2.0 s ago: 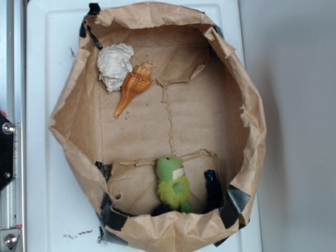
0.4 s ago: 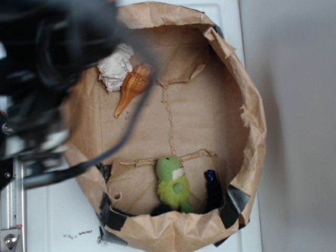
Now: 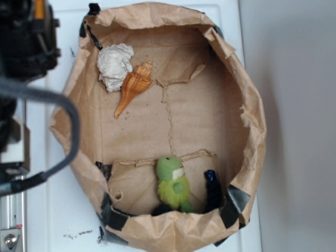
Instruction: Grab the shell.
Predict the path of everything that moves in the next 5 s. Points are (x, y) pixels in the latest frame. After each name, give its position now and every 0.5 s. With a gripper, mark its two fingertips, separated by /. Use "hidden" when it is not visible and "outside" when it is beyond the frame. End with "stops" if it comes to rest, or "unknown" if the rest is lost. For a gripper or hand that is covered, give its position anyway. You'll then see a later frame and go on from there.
robot gripper: (18, 81)/(16, 129) (47, 81)/(55, 124) (141, 76)/(146, 118) (124, 83)/(122, 124) (107, 89)/(99, 129) (86, 92)/(77, 130) (64, 92)/(56, 129) (118, 88)/(112, 126) (165, 84)/(163, 121) (158, 91)/(153, 126) (150, 85)/(145, 120)

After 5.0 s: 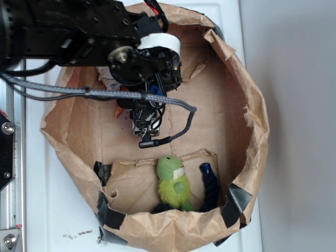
orange spiral shell: (134, 87) (135, 88) (140, 90) (143, 87) (141, 91) (133, 102) (131, 119) (128, 120) (139, 120) (163, 118) (174, 109)
crumpled white paper: (115, 69) (112, 72) (99, 87) (103, 85) (103, 85) hidden (91, 100) (91, 99) (96, 99) (103, 100) (100, 103)
robot gripper: (150, 85)/(145, 120) (149, 81)/(145, 115) (135, 74)/(133, 109) (136, 63)/(138, 98) (134, 64)/(132, 98) (125, 81)/(111, 112) (107, 85)/(91, 115) (108, 82)/(93, 114) (121, 84)/(109, 117) (150, 88)/(142, 122) (150, 90)/(141, 122)

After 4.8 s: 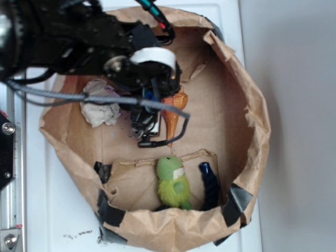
robot gripper: (157, 86)/(148, 119) (143, 92)/(137, 124) (139, 86)/(145, 115) (135, 80)/(153, 106) (149, 90)/(170, 115) (167, 103)/(189, 127) (172, 113)/(196, 136) (166, 119)/(190, 142) (157, 117)/(182, 140) (158, 105)/(180, 131) (160, 102)/(182, 127)

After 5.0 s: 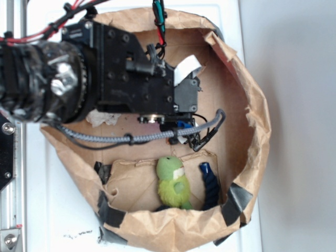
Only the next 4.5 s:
orange spiral shell: (174, 109) (173, 108) (171, 107) (170, 107) (170, 107) hidden hidden hidden hidden (152, 112)
robot gripper: (160, 102)/(182, 127) (160, 97)/(184, 119) (160, 94)/(187, 113) (160, 95)/(187, 111) (162, 97)/(186, 112) (161, 99)/(182, 114) (157, 101)/(177, 117) (159, 101)/(177, 119) (157, 99)/(172, 119) (155, 97)/(168, 120)

